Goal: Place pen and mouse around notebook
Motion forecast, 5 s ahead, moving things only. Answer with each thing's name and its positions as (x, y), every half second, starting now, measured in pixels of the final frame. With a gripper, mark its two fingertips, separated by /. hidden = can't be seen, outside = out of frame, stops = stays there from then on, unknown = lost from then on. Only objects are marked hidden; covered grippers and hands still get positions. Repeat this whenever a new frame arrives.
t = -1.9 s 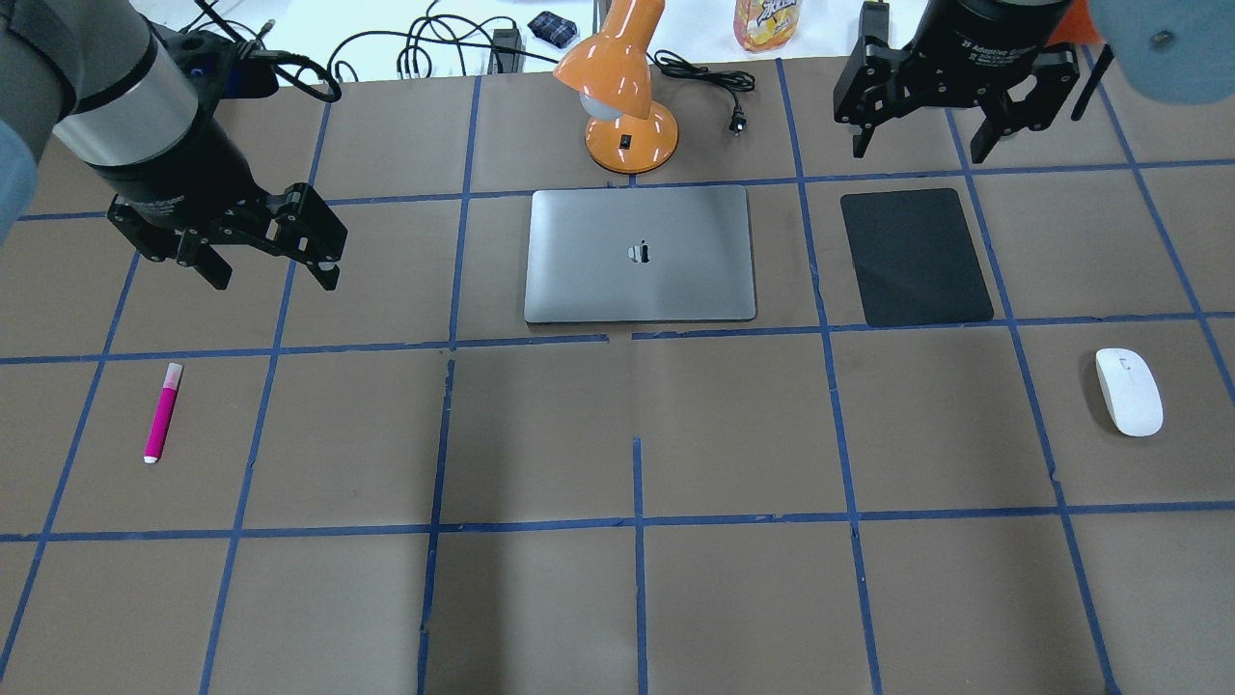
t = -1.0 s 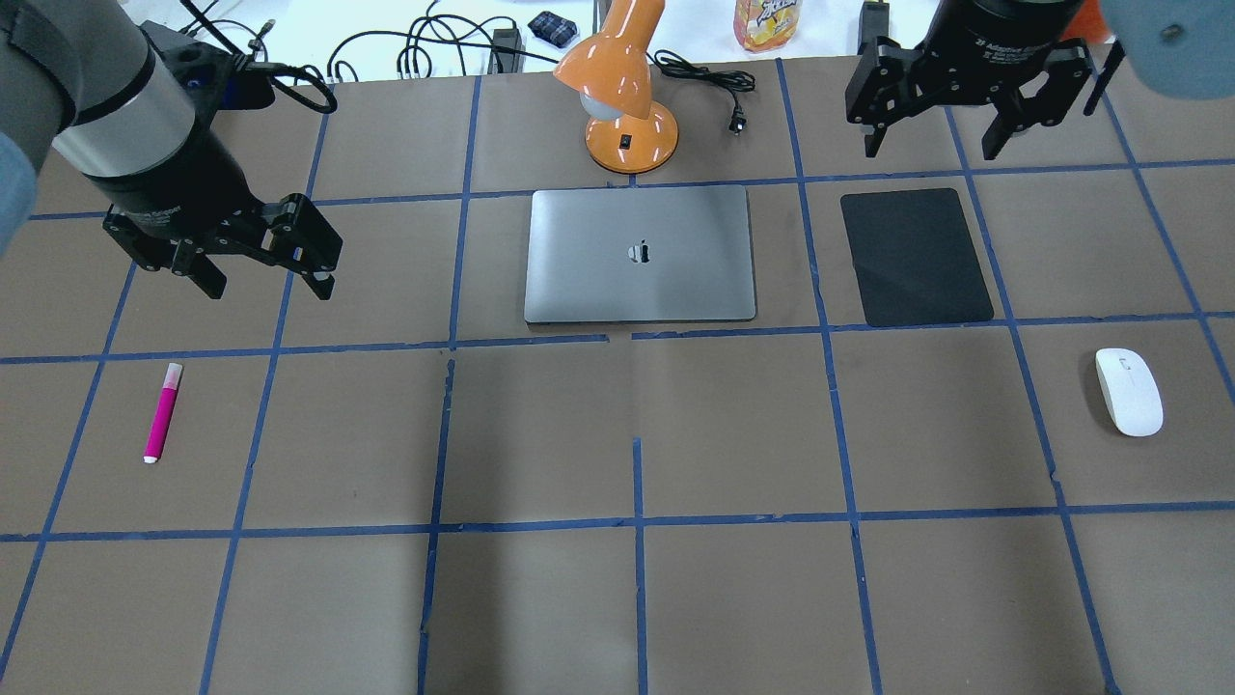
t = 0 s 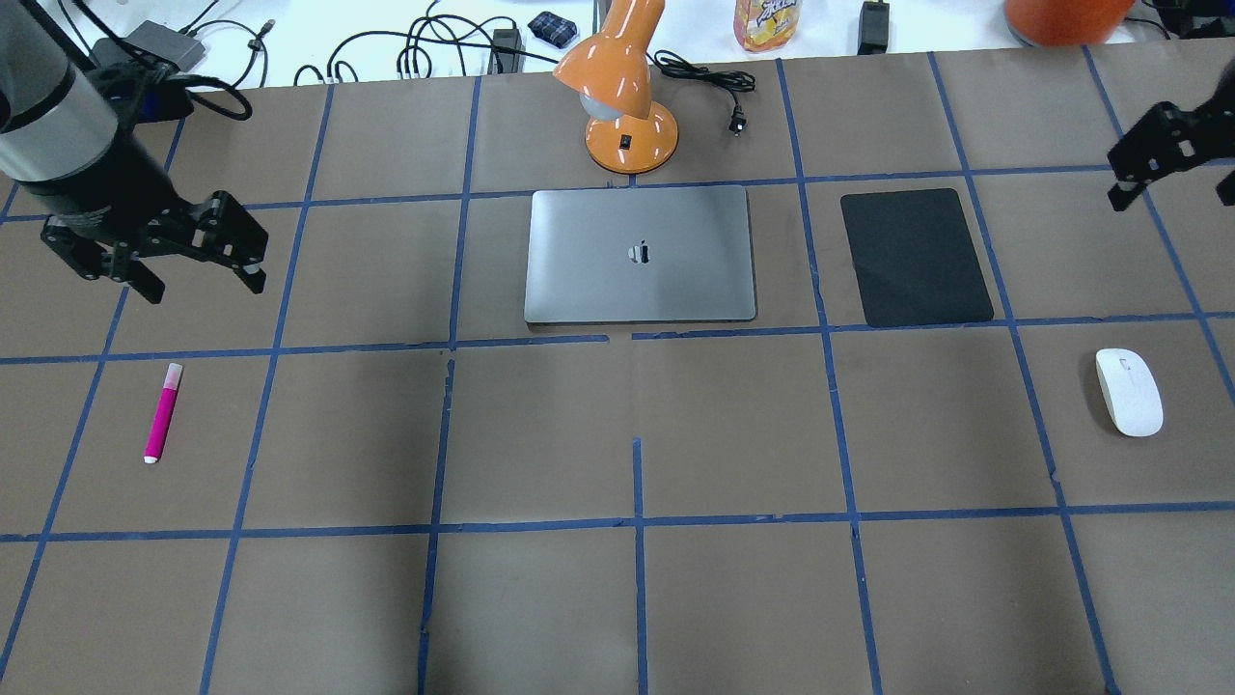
pink marker pen: (164, 411) (164, 411) (164, 411) (164, 411) (164, 411) (164, 411) (169, 404) (187, 377) (204, 351) (296, 329) (420, 340)
white computer mouse: (1129, 392) (1129, 392) (1129, 392) (1129, 392) (1129, 392) (1129, 392) (1116, 378) (1074, 329) (1031, 281) (957, 247) (931, 243)
robot's left gripper: (115, 307)/(204, 297) (68, 347)/(146, 339) (87, 383)/(157, 375) (101, 392)/(167, 384) (127, 401)/(179, 394) (142, 409)/(185, 402) (159, 407)/(171, 405) (157, 394)/(169, 391) (201, 343)/(214, 338) (306, 323)/(317, 315) (446, 331)/(454, 321)
robot's right gripper: (1166, 247)/outside (1138, 336)/(1224, 333) (1104, 380)/(1180, 375) (1106, 389)/(1180, 384) (1100, 396)/(1169, 392) (1106, 394)/(1165, 391) (1108, 391)/(1156, 389) (1090, 353)/(1140, 350) (996, 274)/(1044, 270) (917, 242)/(961, 239) (903, 247)/(946, 245)

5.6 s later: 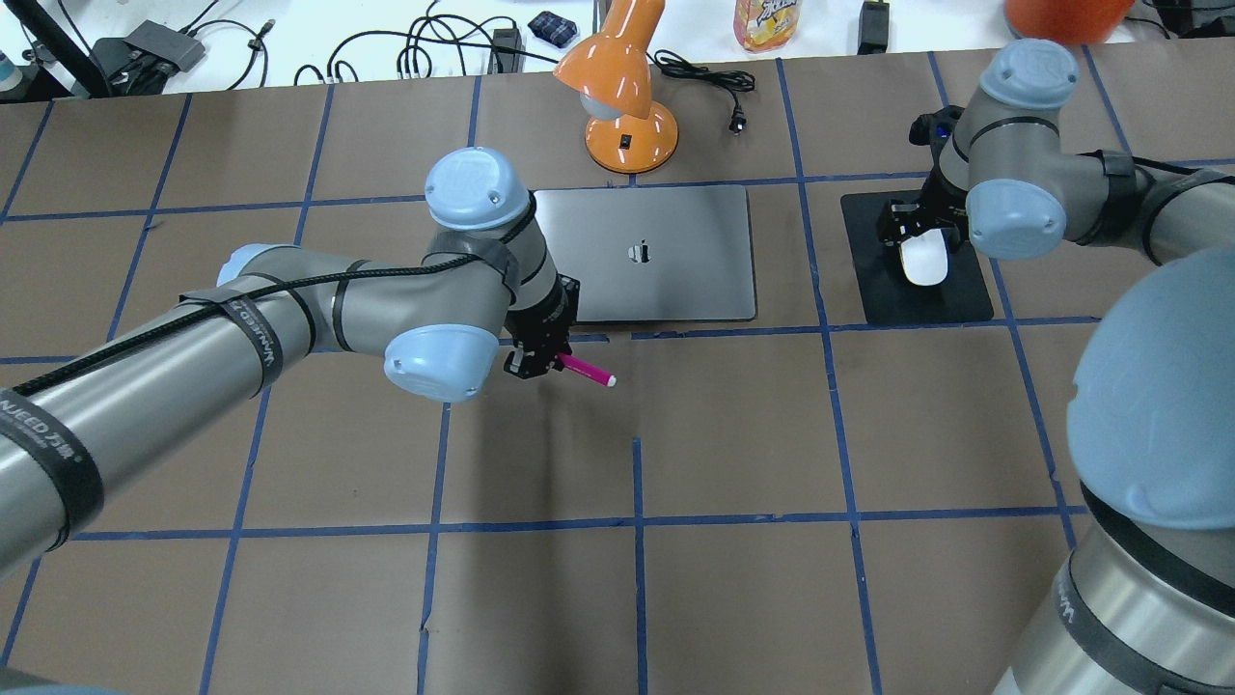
pink marker pen: (569, 363) (619, 383) (645, 394) stops
robot's left gripper: (560, 367)/(566, 356) (613, 388)/(618, 377) (633, 403)/(643, 377) (600, 392)/(635, 334) (506, 329)/(560, 282) (369, 280)/(442, 246) (265, 253)/(351, 236) (255, 267)/(351, 259) (277, 287)/(375, 289) (257, 301)/(355, 302) (257, 298)/(356, 294)
robot's right gripper: (894, 247)/(953, 244) (893, 213)/(967, 210) (885, 179)/(979, 177) (881, 168)/(985, 168) (888, 171)/(997, 169) (882, 189)/(990, 188) stops

